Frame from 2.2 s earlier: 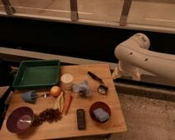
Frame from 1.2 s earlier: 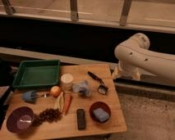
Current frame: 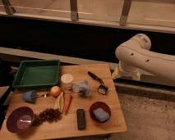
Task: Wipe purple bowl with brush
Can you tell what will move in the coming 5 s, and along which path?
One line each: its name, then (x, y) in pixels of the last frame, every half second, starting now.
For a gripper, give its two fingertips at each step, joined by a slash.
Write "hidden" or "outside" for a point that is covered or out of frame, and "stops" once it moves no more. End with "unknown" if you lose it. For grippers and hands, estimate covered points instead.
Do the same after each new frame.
robot's right gripper: (115, 78)/(138, 79) (104, 73)/(126, 72) (89, 69)/(109, 68) (89, 68)/(109, 68) (92, 74)/(111, 74) (95, 77)/(113, 76) (94, 77)/(111, 77) (95, 77)/(112, 77) (91, 76)/(108, 74) (91, 78)/(107, 76) (90, 80)/(105, 78)

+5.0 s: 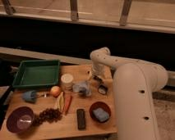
black-handled dish brush: (99, 83) (99, 83) (98, 83) (95, 83) (95, 79) (93, 76) (91, 73) (75, 75) (60, 78) (56, 79) (47, 83)
robot's right gripper: (90, 80)/(105, 78) (91, 81)/(106, 79) (93, 83)/(101, 82) (97, 83)/(98, 82) (97, 78)/(98, 78) (99, 73)/(100, 73) (93, 70)/(94, 70) (79, 73)/(80, 73) (59, 77)/(60, 76) (57, 77)/(58, 77) (52, 79)/(53, 79)

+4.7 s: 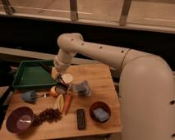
black-handled dish brush: (56, 79) (40, 86) (24, 96) (21, 99) (18, 103) (15, 108) (13, 112) (16, 115) (14, 113) (13, 111) (11, 110)
robot's right gripper: (58, 77)/(59, 77) (44, 83)/(45, 82) (26, 93)/(27, 92) (13, 103)/(13, 102) (13, 103)/(14, 102) (9, 107)/(10, 106) (5, 111)/(6, 110) (9, 115)/(10, 114) (16, 109)/(16, 108) (6, 109)/(7, 108) (8, 118)/(8, 117)

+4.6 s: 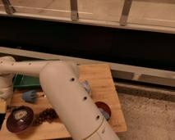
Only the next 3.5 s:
black-handled dish brush: (13, 111) (11, 109) (9, 108) (7, 107) (8, 108) (12, 110) (21, 112) (20, 110)
robot's right gripper: (4, 112)/(5, 111) (11, 118)/(12, 117) (13, 112)/(14, 111) outside outside (2, 113)/(2, 112) (18, 114)/(19, 113) (14, 112)/(14, 111)

